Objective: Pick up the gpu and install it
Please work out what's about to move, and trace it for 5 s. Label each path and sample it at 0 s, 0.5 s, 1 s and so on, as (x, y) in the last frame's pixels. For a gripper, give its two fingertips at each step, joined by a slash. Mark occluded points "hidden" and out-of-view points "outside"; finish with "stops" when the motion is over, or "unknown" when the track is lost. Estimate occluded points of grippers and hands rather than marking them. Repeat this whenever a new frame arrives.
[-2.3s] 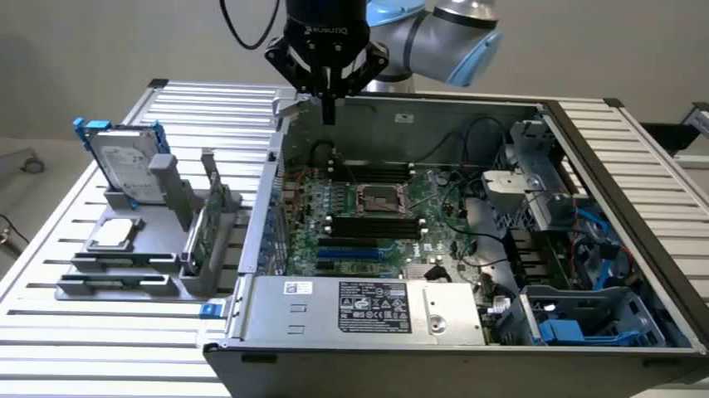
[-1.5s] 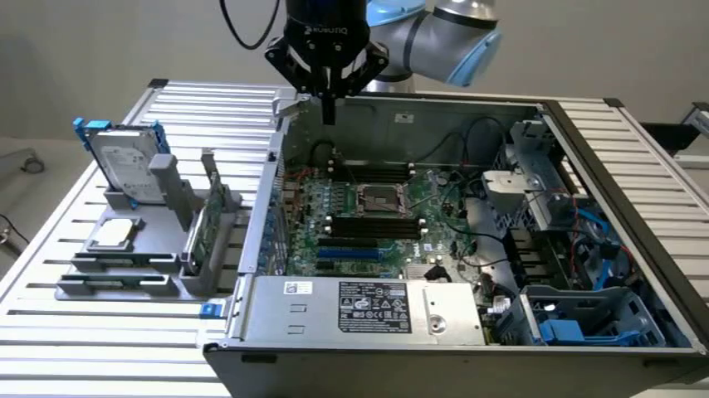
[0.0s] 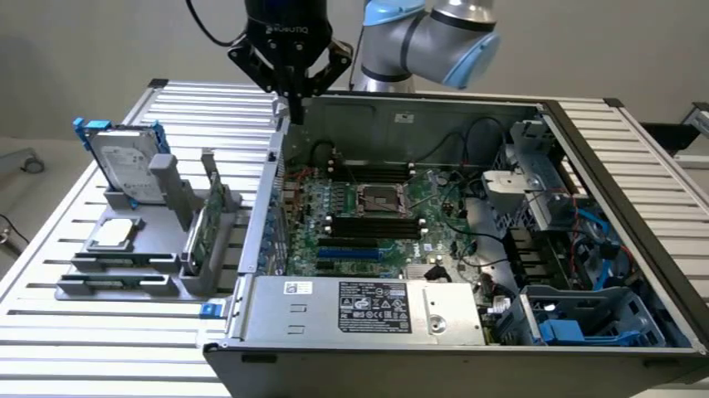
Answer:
gripper: (298, 119)/(298, 119) (281, 121)/(280, 121) (262, 123)/(262, 123) (244, 127)/(244, 127) (227, 130)/(226, 130) (211, 133)/(210, 133) (196, 136)/(195, 136) (192, 137)/(192, 137) (192, 137)/(192, 137) (192, 137)/(191, 137) (200, 138)/(184, 137)

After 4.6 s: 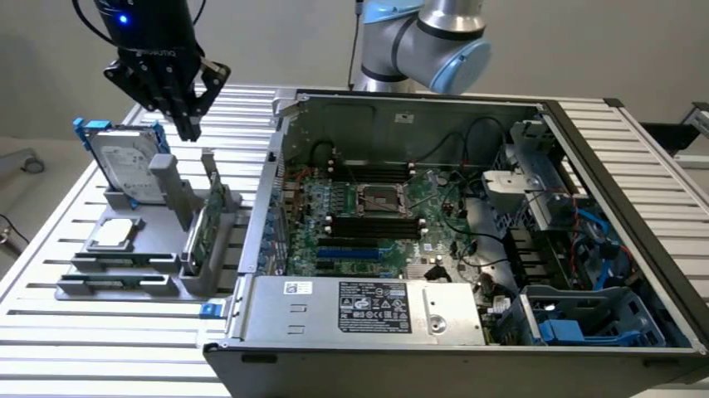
gripper: (192, 137)/(191, 137) (200, 138)/(184, 137) (200, 148)/(179, 146) (197, 162)/(176, 160) (198, 169)/(177, 168) (200, 174)/(179, 174) (202, 179)/(181, 179) (204, 184)/(182, 185) (205, 189)/(184, 190) (206, 194)/(185, 194) (206, 198)/(186, 199)

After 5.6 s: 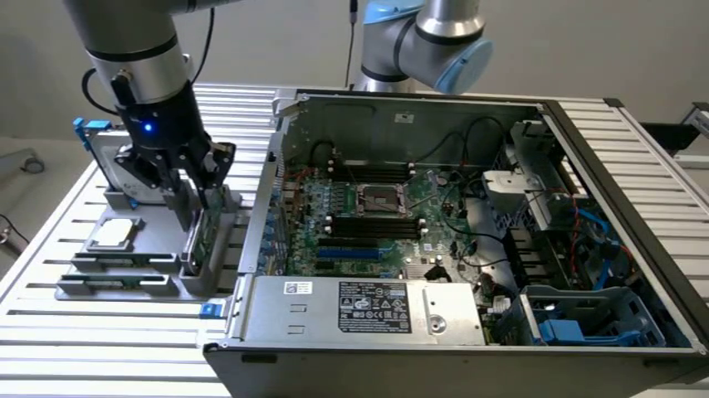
gripper: (207, 204)/(187, 204) (208, 208)/(188, 209) (209, 213)/(190, 213) (210, 216)/(191, 217) (210, 216)/(191, 217) (211, 217)/(191, 218) stops

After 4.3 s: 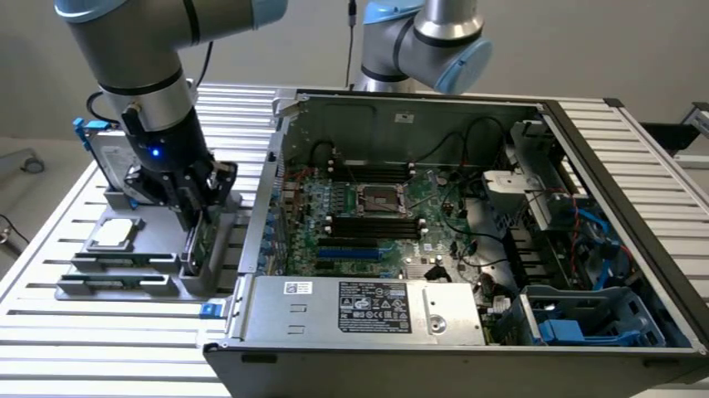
graphics card: (205, 221) (205, 221) (205, 221) (205, 221) (205, 221) (205, 221) (204, 220) (201, 216) (198, 209) (193, 200) (189, 190)
gripper: (211, 219)/(193, 220) (208, 219)/(196, 220) (208, 219)/(196, 220) (208, 219)/(196, 220) (208, 219)/(196, 220) (208, 219)/(196, 219) (207, 217)/(195, 217) (205, 212)/(193, 212) (202, 203)/(189, 204) (198, 194)/(185, 194) (194, 181)/(180, 182)

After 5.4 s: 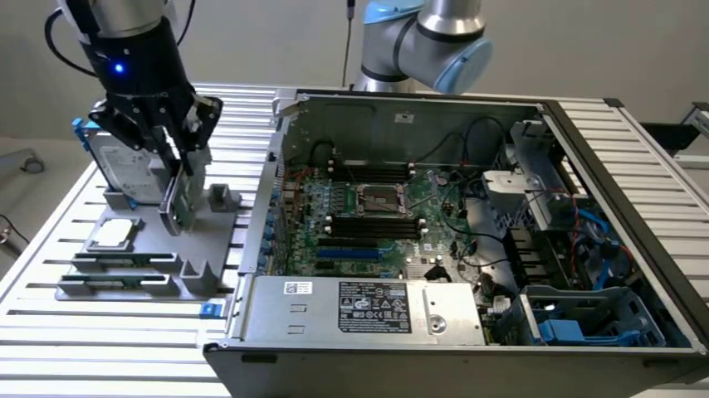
graphics card: (185, 182) (185, 171) (191, 158) (201, 145) (210, 131) (223, 124) (237, 122) (256, 123) (276, 125) (296, 129) (318, 135)
gripper: (191, 171)/(176, 172) (189, 157)/(174, 158) (194, 143)/(179, 143) (206, 127)/(190, 127) (217, 111)/(200, 111) (229, 100)/(212, 100) (247, 100)/(230, 99) (265, 100)/(249, 99) (283, 103)/(267, 102) (304, 108)/(288, 107) (325, 114)/(309, 113)

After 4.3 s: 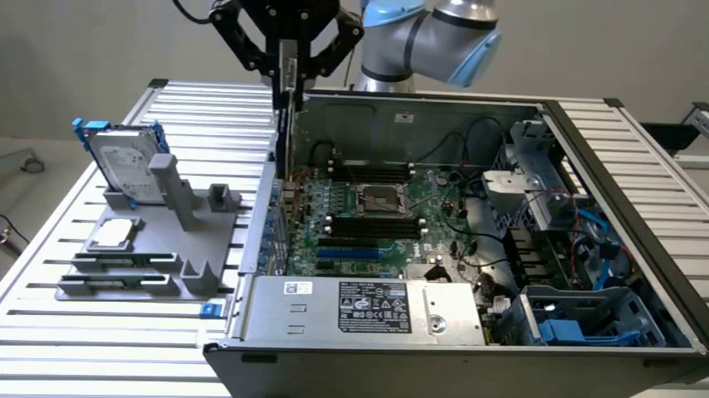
graphics card: (287, 127) (309, 133) (331, 139) (351, 145) (370, 149) (380, 153) (387, 155) stops
gripper: (295, 106)/(279, 105) (316, 111)/(301, 110) (337, 117)/(322, 116) (357, 123)/(342, 122) (375, 128)/(360, 127) (390, 133)/(376, 132) (394, 136)/(381, 135) stops

